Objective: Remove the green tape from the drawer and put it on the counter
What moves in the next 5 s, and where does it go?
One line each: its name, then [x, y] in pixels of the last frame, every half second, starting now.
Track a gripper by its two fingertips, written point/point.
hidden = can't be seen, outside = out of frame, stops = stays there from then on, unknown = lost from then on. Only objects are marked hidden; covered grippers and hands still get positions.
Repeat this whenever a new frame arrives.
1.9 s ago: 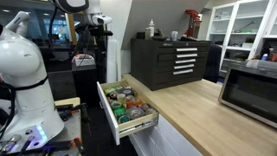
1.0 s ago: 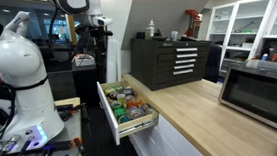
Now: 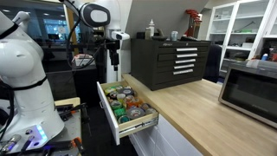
gripper: [117, 70]/[113, 65] [124, 74]/[120, 69] [124, 75]/[120, 70] [130, 82]/[125, 77] [137, 88]/[131, 83] [138, 91]/[131, 86] [138, 91]/[130, 86] [138, 92]/[130, 87] [134, 96]/[126, 92] [130, 97]/[123, 94] [128, 101]/[120, 99]

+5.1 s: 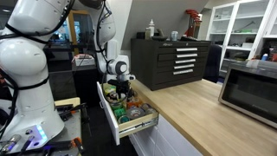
green tape roll: [116, 105] [116, 105] [116, 105] [116, 105] [116, 105] [116, 105] [116, 105] [116, 105] [115, 105] [116, 102] [119, 96]
gripper: [128, 102]/[120, 99] [128, 101]/[120, 99] [128, 101]/[119, 98] [124, 101]/[116, 99] [125, 104]/[116, 102] [128, 104]/[119, 102] [126, 104]/[118, 103] [125, 105]/[120, 104] [123, 106]/[122, 106] [122, 103]/[121, 103] [125, 97]/[124, 97]

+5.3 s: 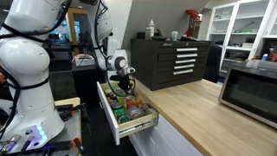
green tape roll: [121, 93] [127, 89] [131, 88] [138, 92] [143, 92] [147, 92] [149, 93] [155, 90] [159, 90] [160, 95] [162, 100]
gripper: [127, 94]/[126, 94] [133, 89]/[132, 89] [137, 88]/[136, 88] [144, 92]/[143, 92] [151, 92]/[150, 92] [151, 95]/[150, 94] [155, 95]/[154, 94] [162, 89]/[161, 89] [166, 90]/[165, 90] [168, 91]/[165, 90] [169, 88]/[162, 86]

